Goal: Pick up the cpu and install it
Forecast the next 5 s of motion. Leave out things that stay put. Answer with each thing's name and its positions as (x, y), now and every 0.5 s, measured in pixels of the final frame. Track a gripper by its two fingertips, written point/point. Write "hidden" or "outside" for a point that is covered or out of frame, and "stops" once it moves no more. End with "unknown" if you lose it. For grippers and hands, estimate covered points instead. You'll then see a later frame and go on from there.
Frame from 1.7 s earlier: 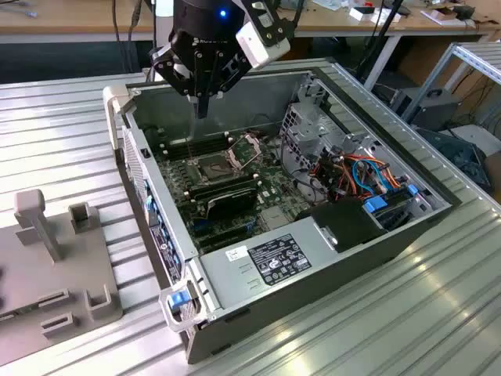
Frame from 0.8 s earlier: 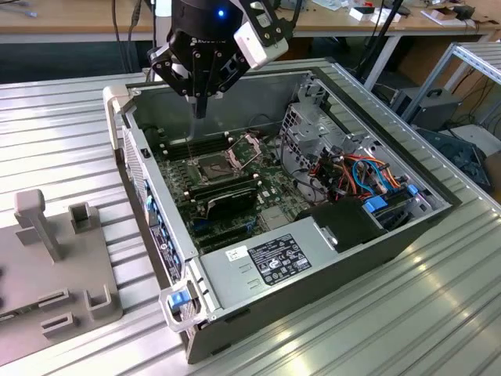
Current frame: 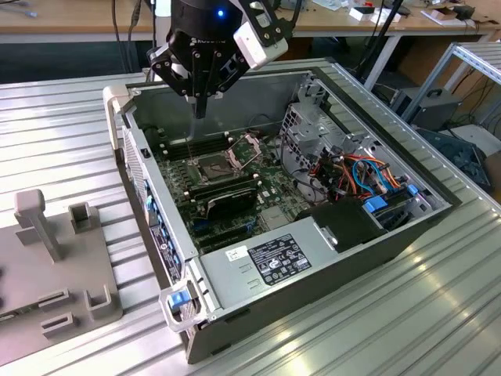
gripper: (198, 114)/(198, 114) (197, 114)/(197, 114) (194, 115)/(193, 115) (193, 115)/(193, 115) (193, 115)/(193, 115) (192, 115)/(191, 115) (187, 116)/(187, 116) (184, 116)/(184, 116) (180, 117)/(180, 117) (177, 118)/(176, 118) (173, 118)/(173, 118)

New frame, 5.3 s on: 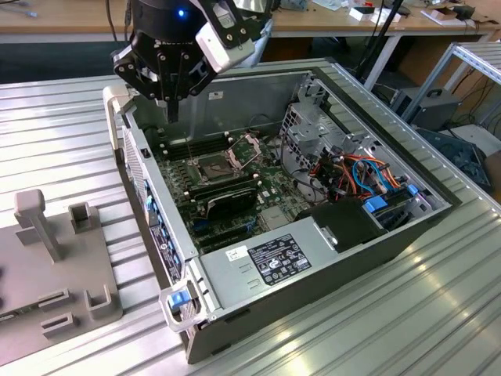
gripper: (171, 118)/(171, 118) (168, 119)/(167, 119) (164, 119)/(164, 119) (161, 120)/(161, 120) (159, 120)/(158, 120) (155, 121)/(155, 121) (152, 121)/(151, 122) (148, 122)/(148, 122) (143, 123)/(143, 123) (139, 124)/(139, 124) (136, 124)/(135, 124)

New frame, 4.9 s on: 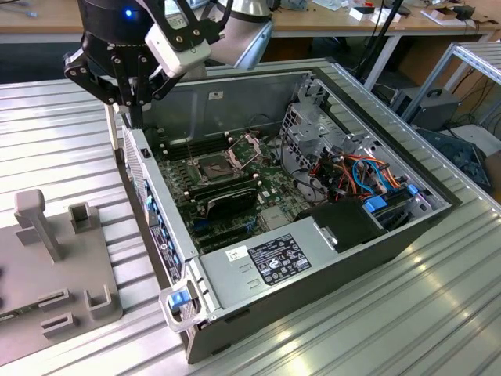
gripper: (136, 124)/(136, 124) (131, 125)/(131, 125) (127, 126)/(126, 126) (123, 126)/(123, 126) (119, 127)/(119, 127) (114, 128)/(113, 128) (109, 128)/(108, 129) (104, 129)/(104, 129) (100, 130)/(99, 130) (94, 131)/(94, 131) (87, 132)/(86, 132)

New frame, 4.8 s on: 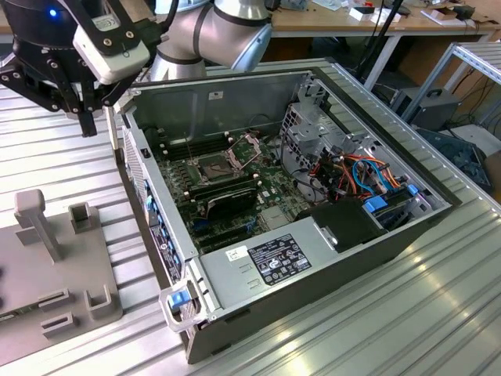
gripper: (90, 131)/(90, 132) (82, 133)/(82, 133) (77, 134)/(76, 134) (68, 135)/(68, 135) (60, 136)/(59, 137) (53, 138)/(52, 138) (46, 139)/(45, 139) (38, 140)/(38, 140) (27, 142)/(26, 142) (18, 143)/(18, 143) (16, 144)/(16, 144)

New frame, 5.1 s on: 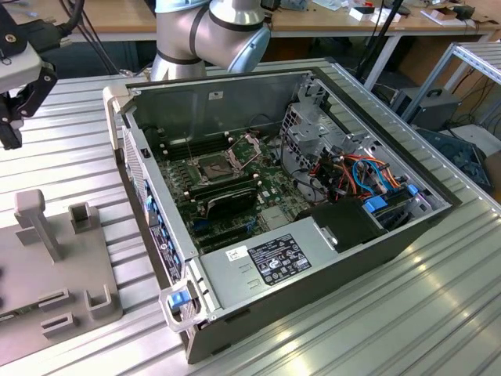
gripper: (16, 144)/(16, 144) (11, 145)/(10, 145) outside outside outside outside outside outside outside outside outside

